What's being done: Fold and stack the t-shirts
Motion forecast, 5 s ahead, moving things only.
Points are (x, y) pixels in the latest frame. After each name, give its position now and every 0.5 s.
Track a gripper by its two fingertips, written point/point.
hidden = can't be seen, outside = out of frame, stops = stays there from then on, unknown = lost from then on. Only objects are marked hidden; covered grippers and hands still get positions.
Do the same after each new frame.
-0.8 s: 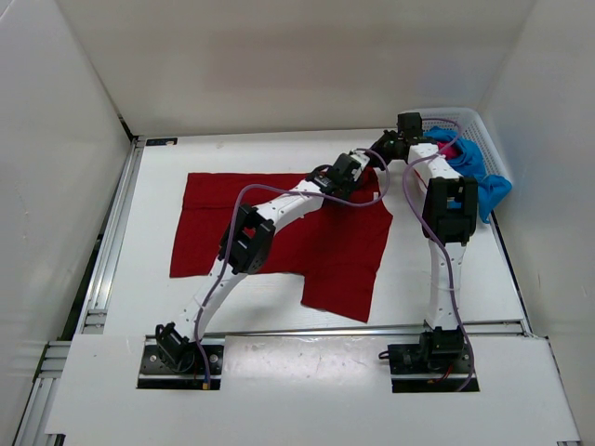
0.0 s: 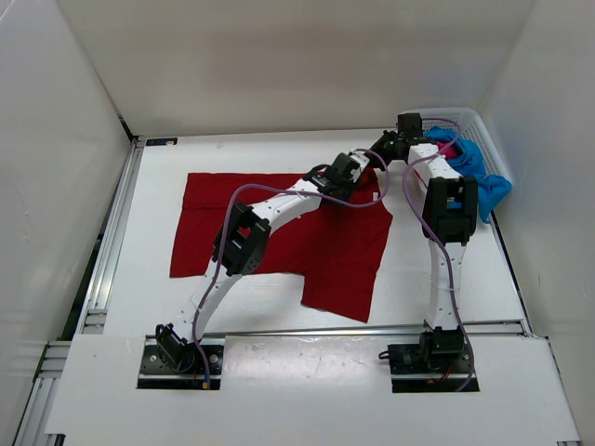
robot's left gripper: (330, 194)/(341, 201) (332, 198)/(340, 203) (332, 200)/(340, 205) (333, 200)/(338, 203) (334, 201)/(334, 201) (320, 190)/(320, 190) (310, 207)/(310, 207) (308, 220)/(311, 222) (270, 189)/(292, 199) (169, 187)/(191, 191) (167, 186)/(189, 190)
robot's right gripper: (356, 162)/(356, 162) (356, 162)/(356, 162) (356, 163)/(356, 163) (356, 163)/(356, 163) (356, 164)/(356, 164) (362, 178)/(362, 178) (363, 219)/(363, 219) (364, 222)/(365, 223) (378, 220)/(387, 226) (391, 218)/(391, 218) (367, 191)/(378, 194)

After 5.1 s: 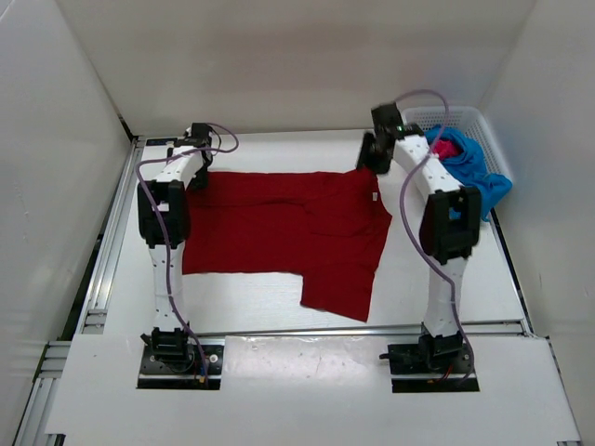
dark red t-shirt: (291, 232) (290, 232) (289, 231) (287, 230) (286, 230) (286, 230) (286, 230) (286, 230) (286, 230) (286, 230) (286, 221)
robot's left gripper: (167, 186)/(189, 189) (165, 166)/(189, 167) (166, 174)/(189, 175) (161, 173)/(183, 173) (151, 162)/(177, 162) (133, 208)/(161, 206) (149, 268)/(176, 263) (148, 267)/(174, 260) (154, 268)/(177, 261) (172, 263)/(172, 263) (171, 261)/(171, 261)
robot's right gripper: (359, 171)/(372, 174) (360, 163)/(373, 173) (361, 172)/(361, 172) (363, 170)/(364, 171) (344, 157)/(361, 172) (357, 153)/(381, 164) (351, 282)/(376, 287) (347, 305)/(366, 307) (344, 307)/(360, 310) (351, 309)/(355, 309) (356, 294)/(356, 294)

